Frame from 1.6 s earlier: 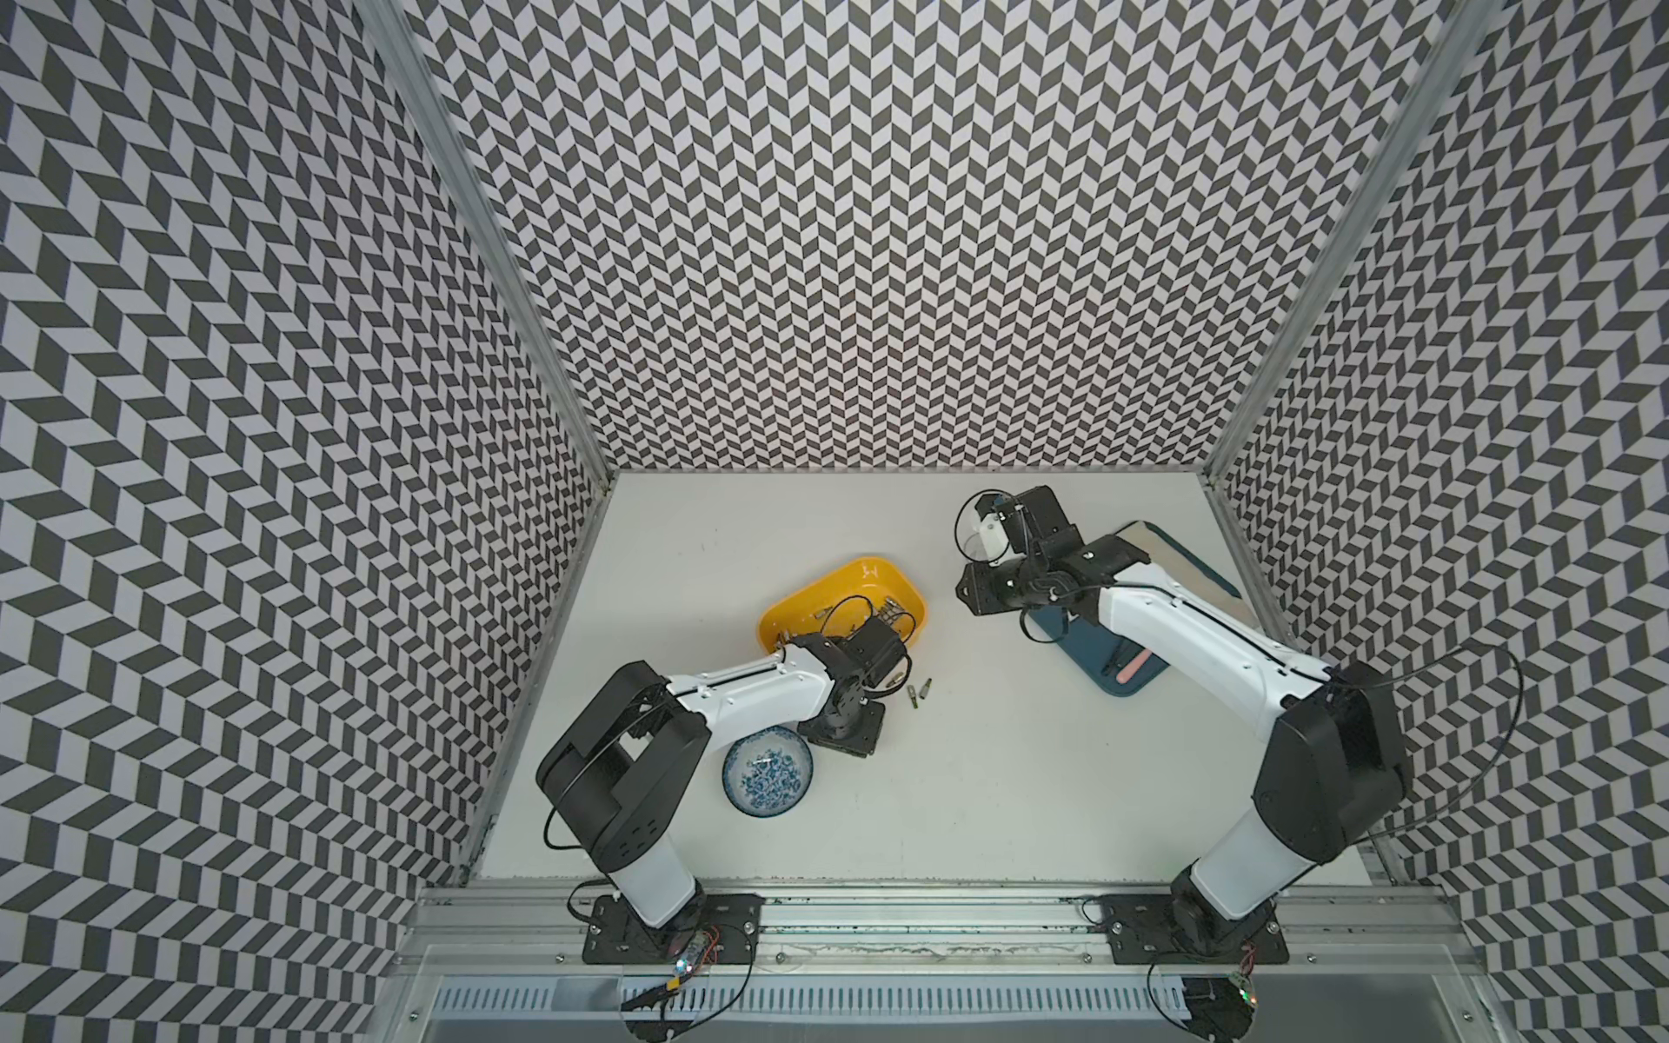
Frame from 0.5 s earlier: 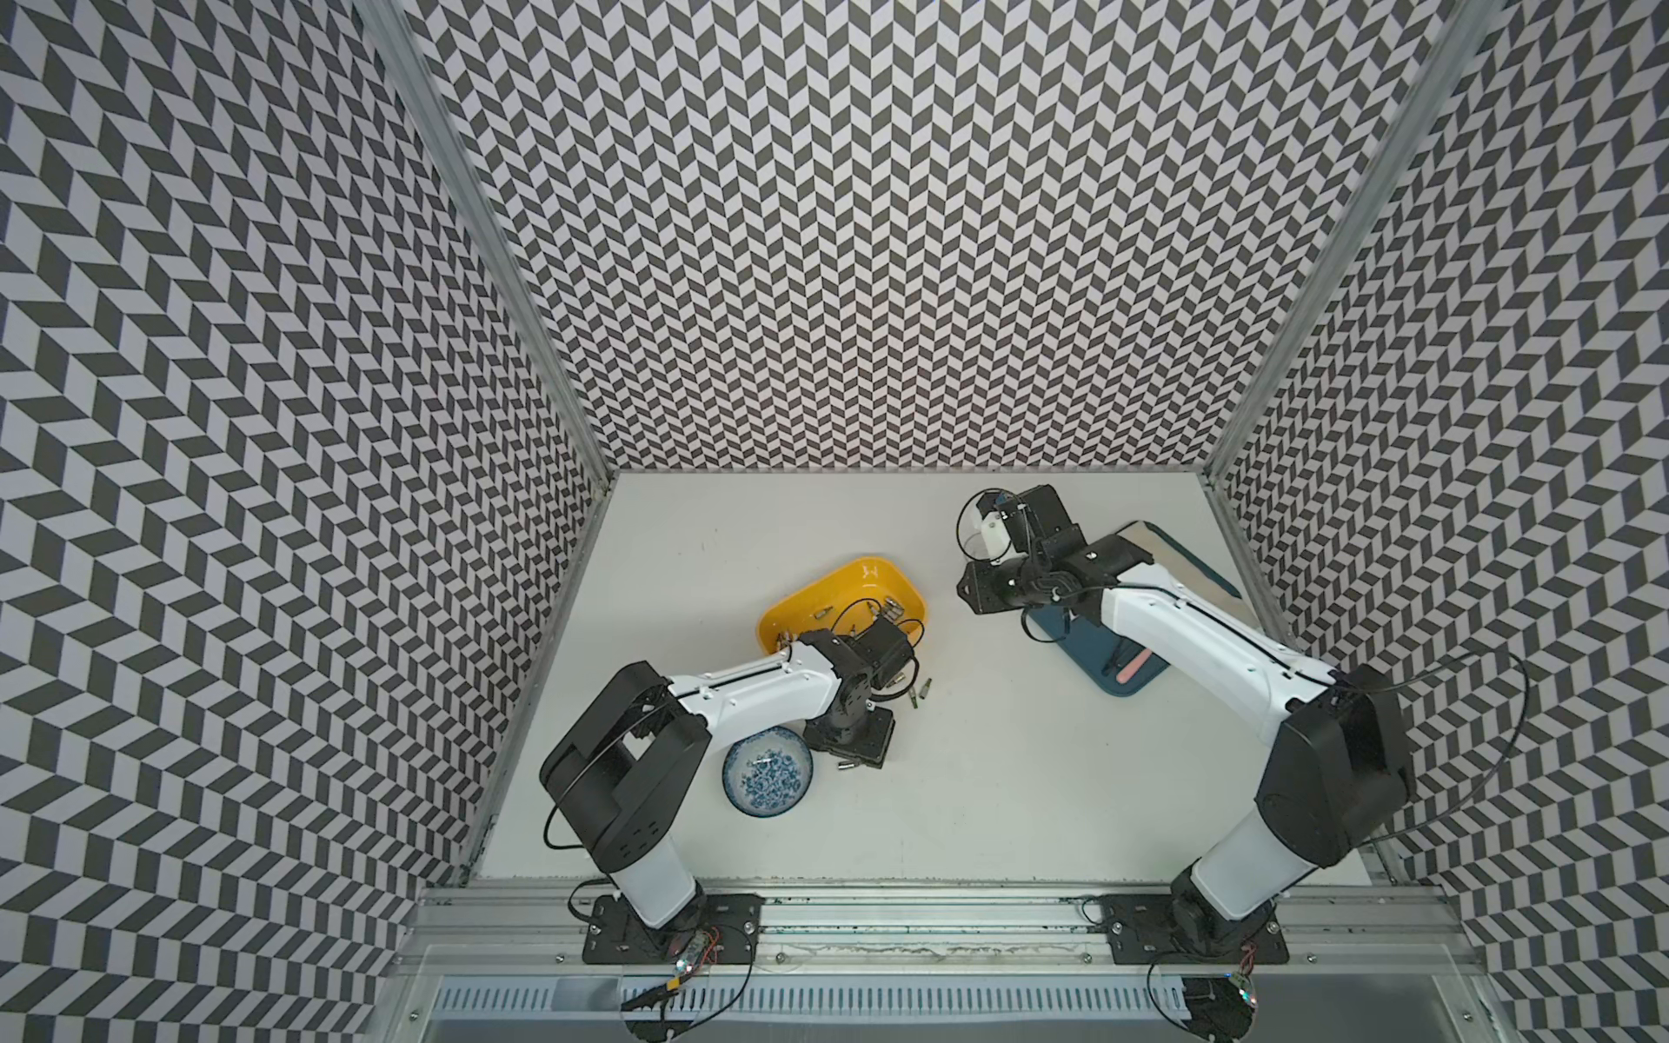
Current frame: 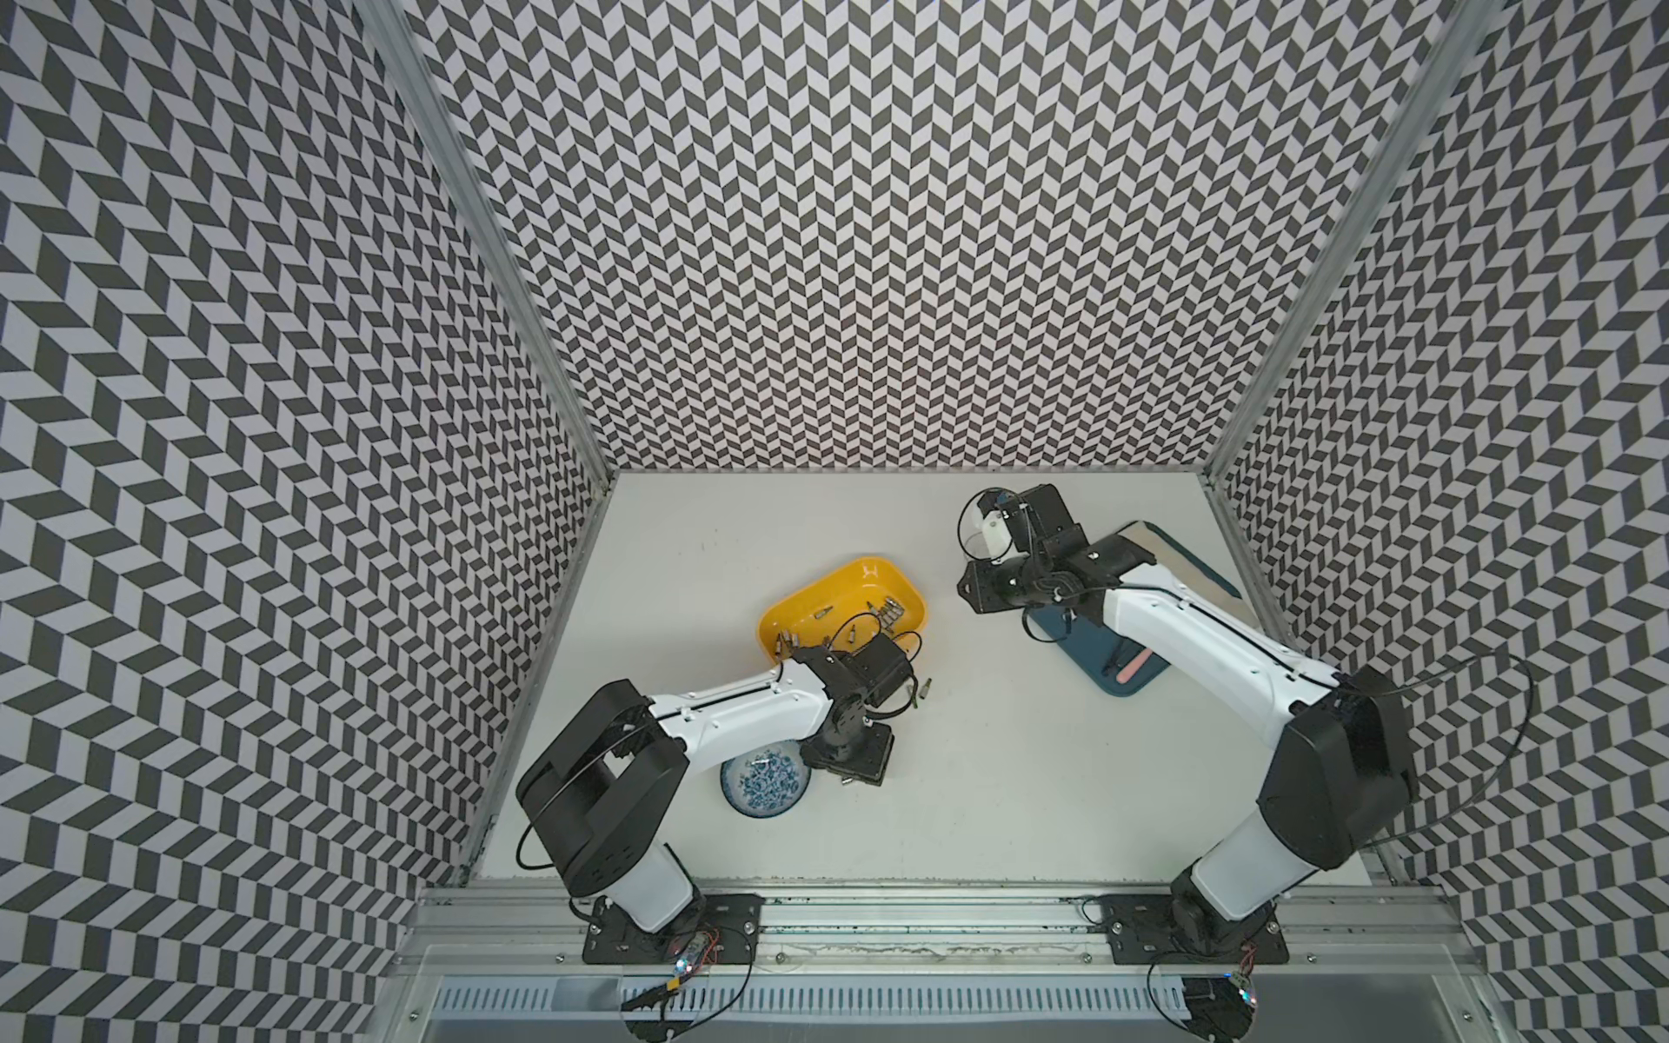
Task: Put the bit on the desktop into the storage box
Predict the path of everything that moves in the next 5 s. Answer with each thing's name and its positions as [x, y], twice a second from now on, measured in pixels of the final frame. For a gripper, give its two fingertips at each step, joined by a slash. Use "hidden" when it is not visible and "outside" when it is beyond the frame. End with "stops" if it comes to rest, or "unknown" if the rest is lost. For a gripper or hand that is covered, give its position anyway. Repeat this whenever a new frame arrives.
robot's left gripper: [839, 766]/[878, 777] [847, 784]/[886, 797] [848, 797]/[881, 809] [856, 802]/[874, 808] [863, 808]/[869, 810] [879, 752]/[884, 754] [837, 645]/[842, 645] [829, 619]/[834, 619] [835, 621]/[840, 622] [836, 616]/[852, 618] [831, 604]/[852, 606]
robot's right gripper: [961, 589]/[979, 586] [964, 592]/[983, 590] [967, 594]/[986, 592] [973, 611]/[992, 609] [980, 633]/[999, 630] [973, 662]/[992, 659] [953, 675]/[971, 672] [926, 689]/[944, 685] [918, 680]/[936, 677] stops

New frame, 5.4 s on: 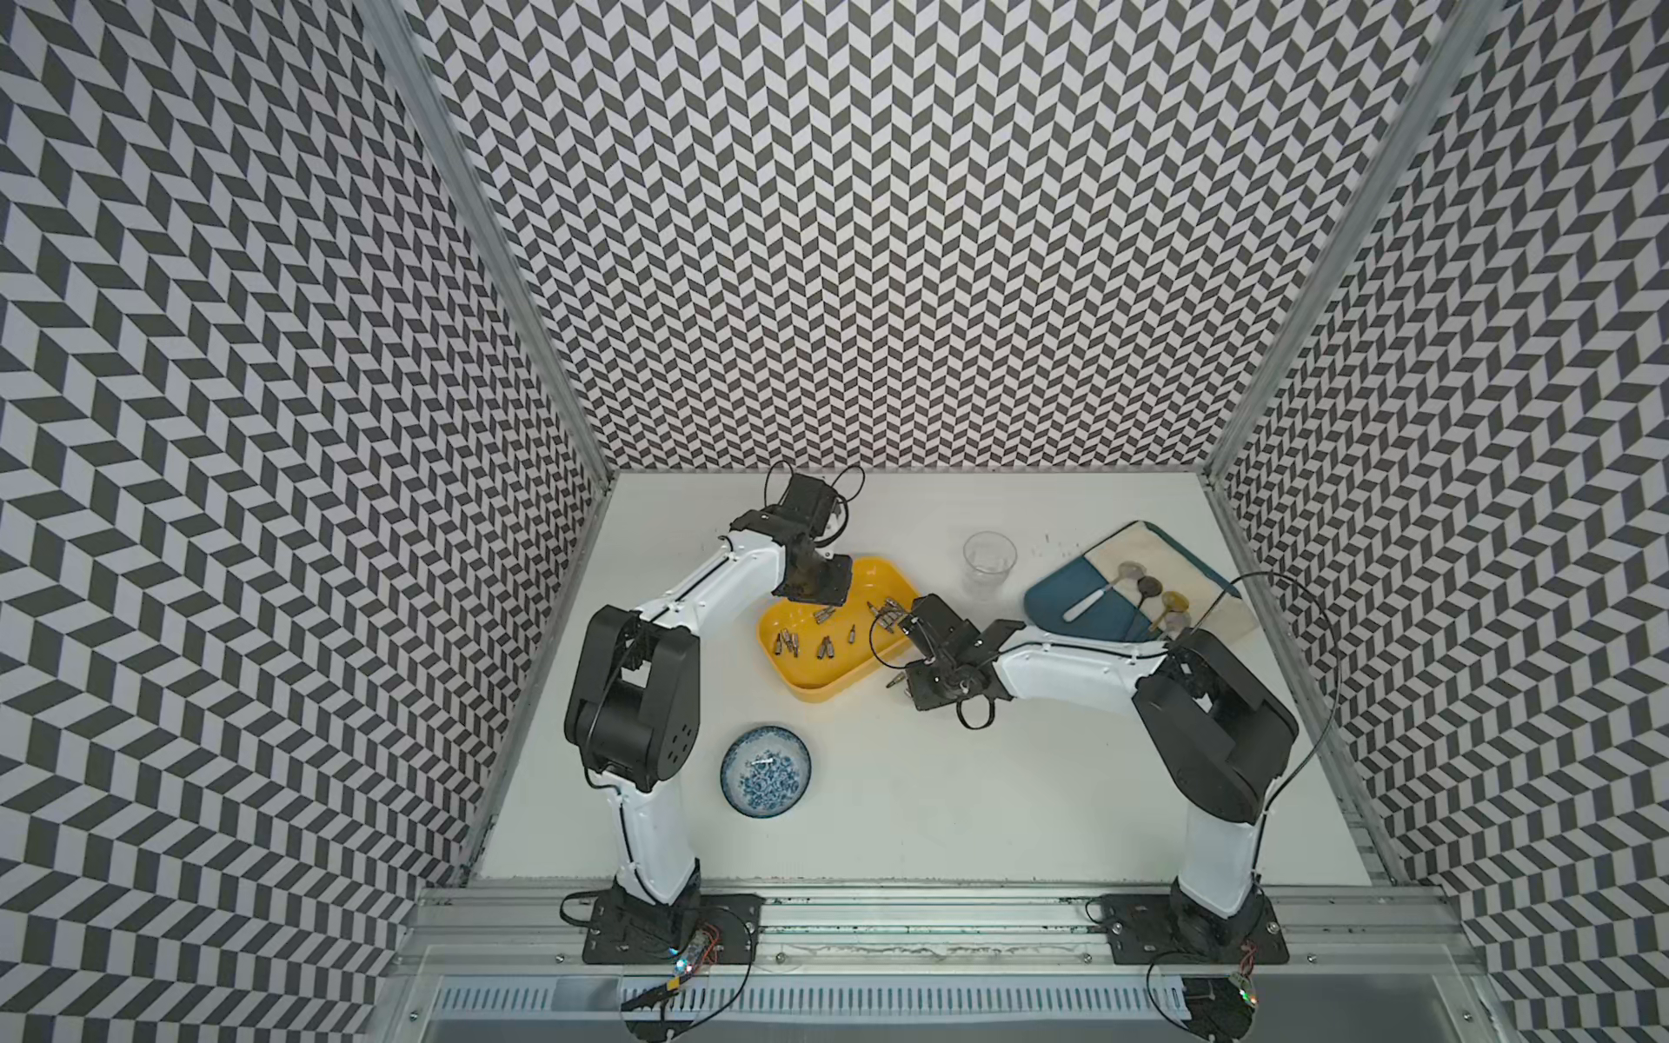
robot's left gripper: [824, 591]/[846, 593] [815, 601]/[837, 602] [815, 632]/[837, 633] [819, 659]/[840, 659] [806, 696]/[828, 694] stops
robot's right gripper: [919, 688]/[938, 683] [925, 688]/[934, 686] [929, 690]/[935, 688] [906, 625]/[911, 624] [858, 604]/[863, 602] [862, 615]/[866, 613] [857, 619]/[873, 613] [906, 603]/[930, 594] [933, 684]/[956, 672] [903, 699]/[925, 686] [901, 700]/[919, 688]

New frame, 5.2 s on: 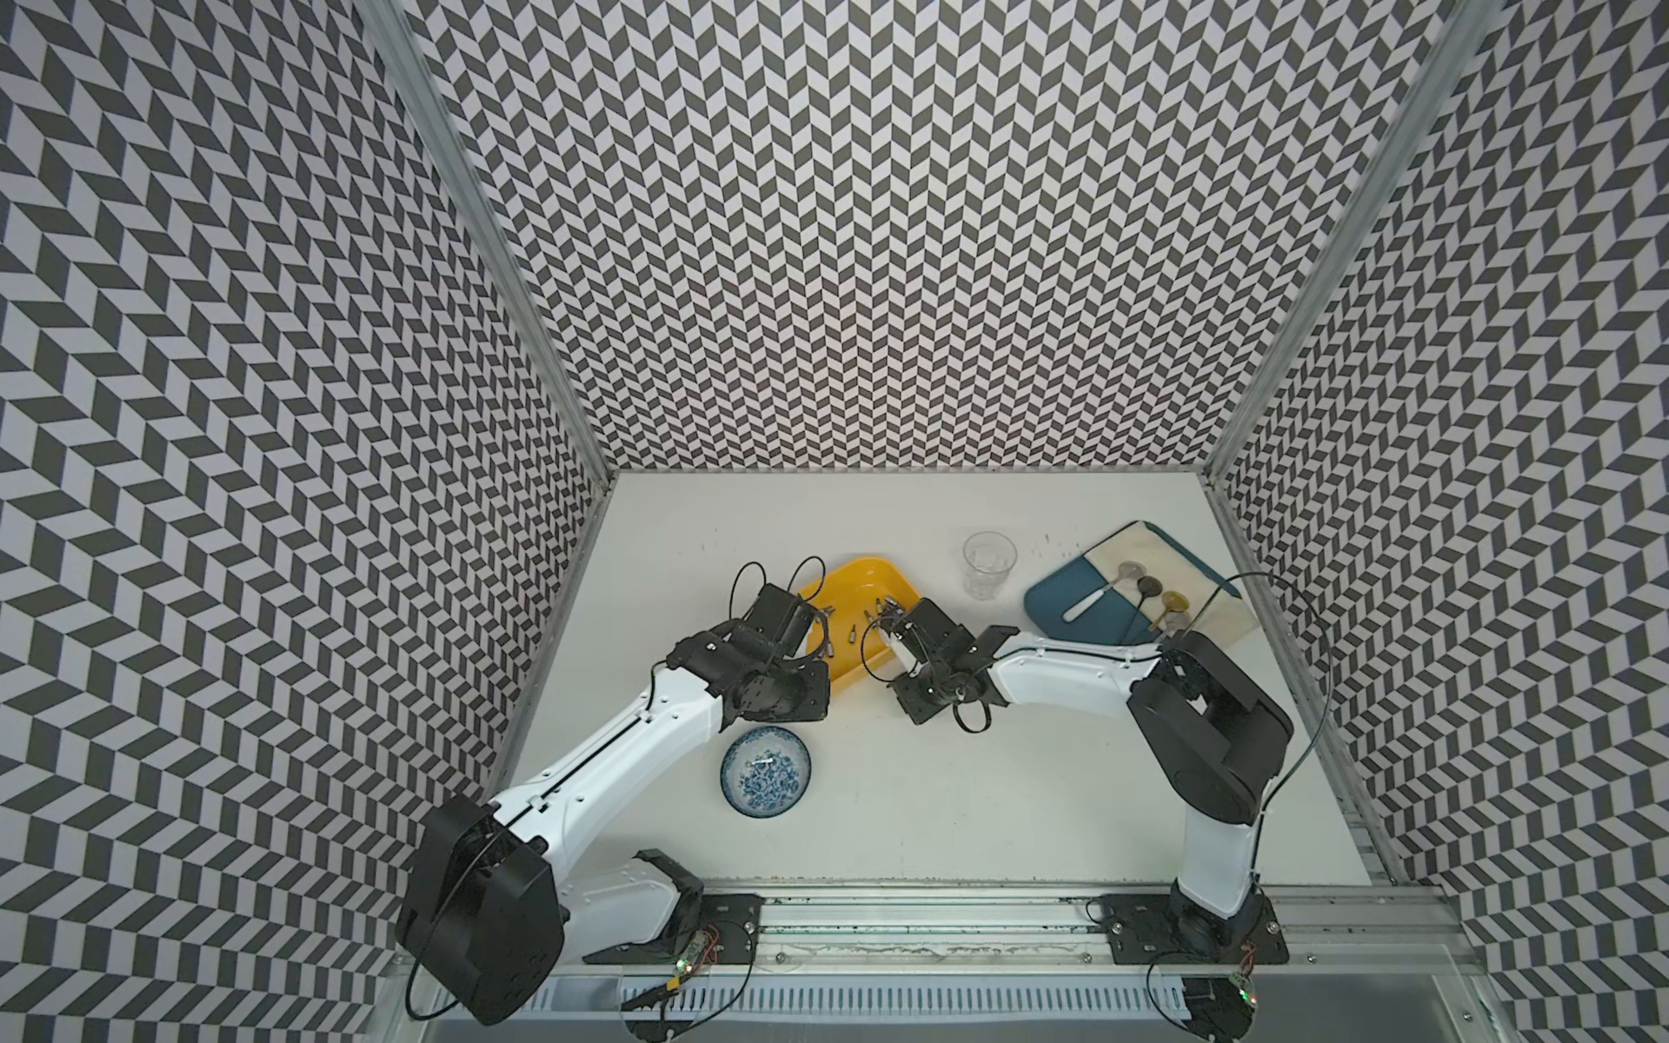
robot's right gripper: [902, 699]/[918, 689] [906, 694]/[911, 691] [882, 628]/[888, 625] [842, 615]/[847, 613] [845, 610]/[850, 607] [842, 616]/[855, 609] [844, 560]/[868, 550] [913, 644]/[940, 637] [906, 661]/[932, 655] [896, 681]/[921, 673] [892, 672]/[916, 664]

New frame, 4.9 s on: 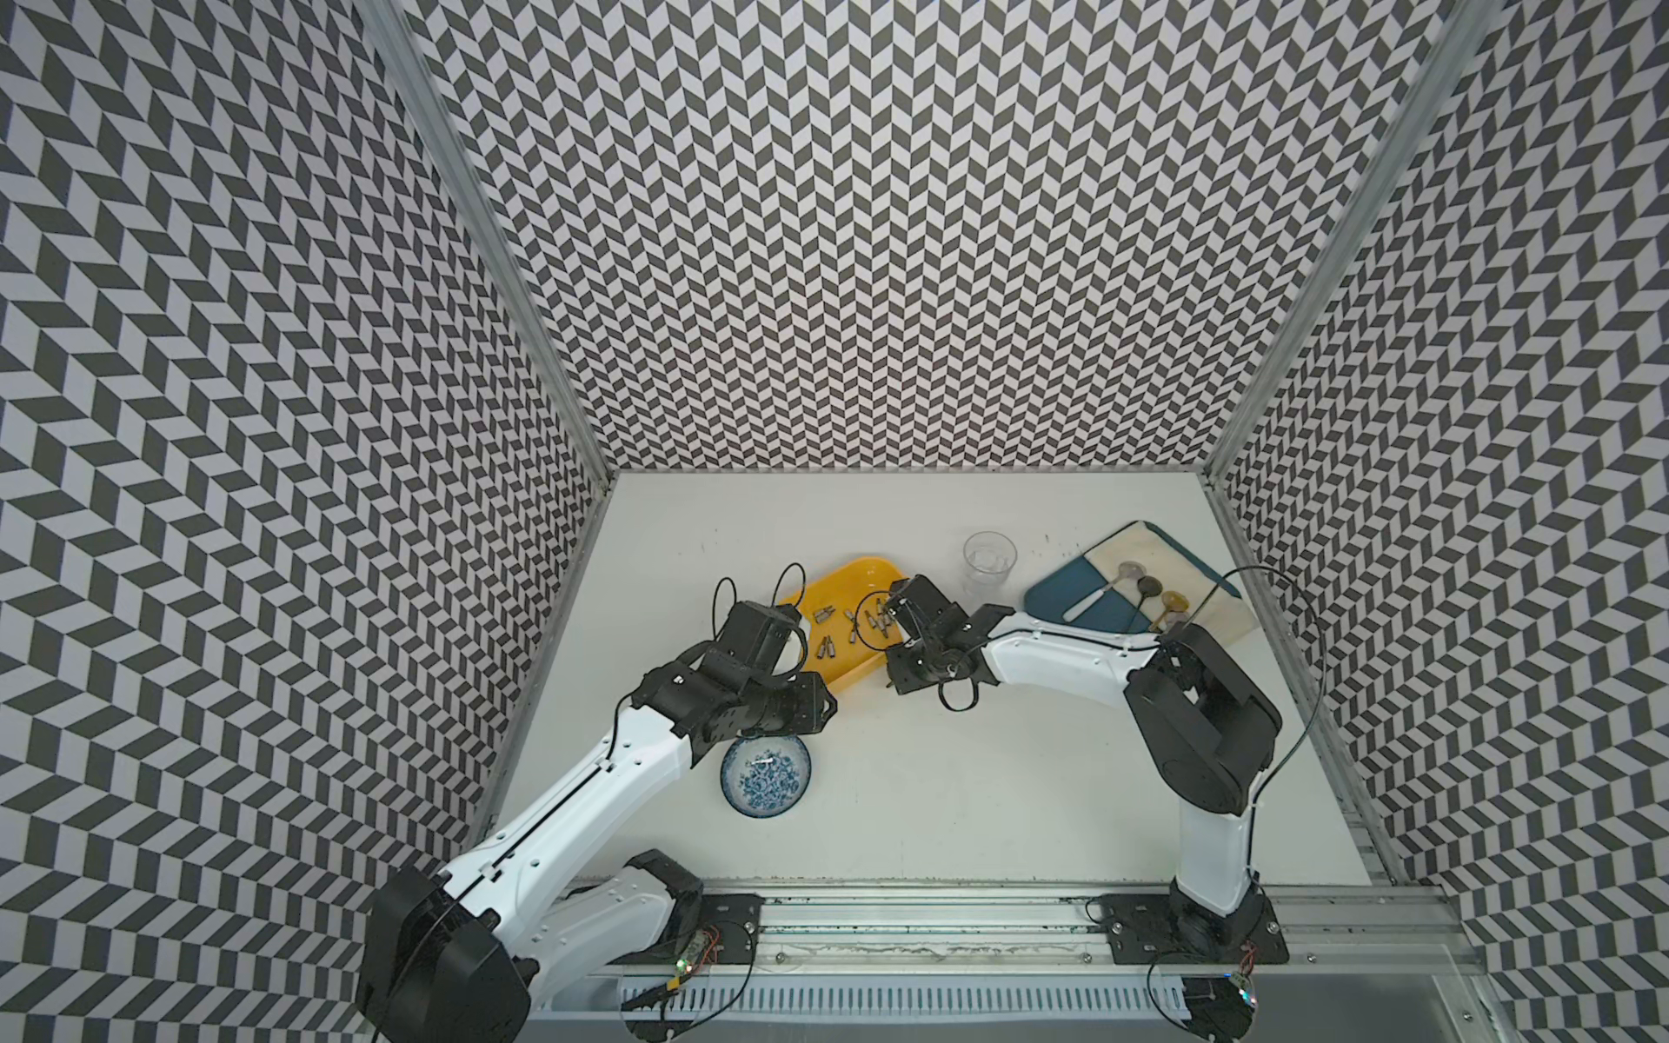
robot's right gripper: [890, 672]/[915, 665] [890, 672]/[914, 665] [896, 678]/[920, 670] [906, 681]/[925, 674] [912, 680]/[918, 678] [930, 695]/[936, 693] [879, 605]/[884, 603] [837, 617]/[842, 615] [834, 635]/[838, 633] [825, 635]/[842, 628] [847, 576]/[881, 563]

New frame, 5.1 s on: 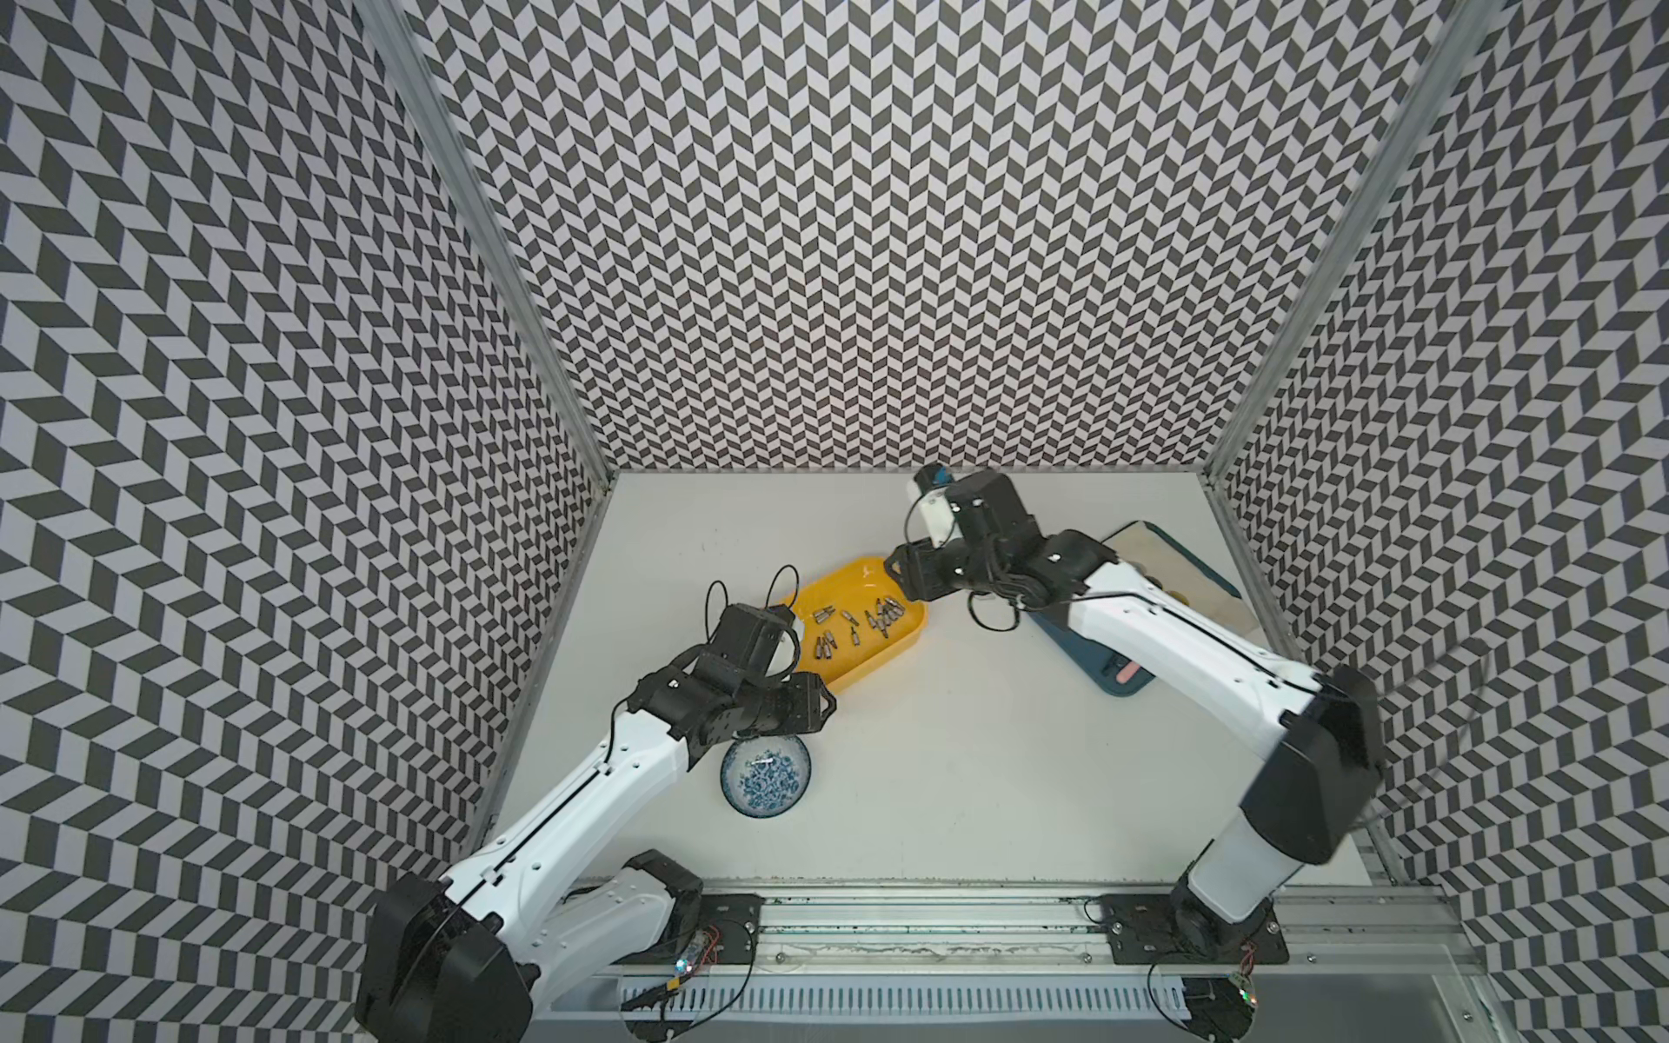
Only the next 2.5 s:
robot's left gripper: [806, 708]/[834, 705] [757, 656]/[819, 651] [664, 648]/[728, 628] [634, 636]/[699, 613] [654, 612]/[720, 599] [655, 609]/[721, 597]
robot's right gripper: [889, 564]/[927, 552] [1030, 582]/[1103, 573] [1094, 594]/[1170, 601] [1117, 585]/[1187, 598] [1104, 638]/[1173, 641] [1104, 593]/[1173, 598]

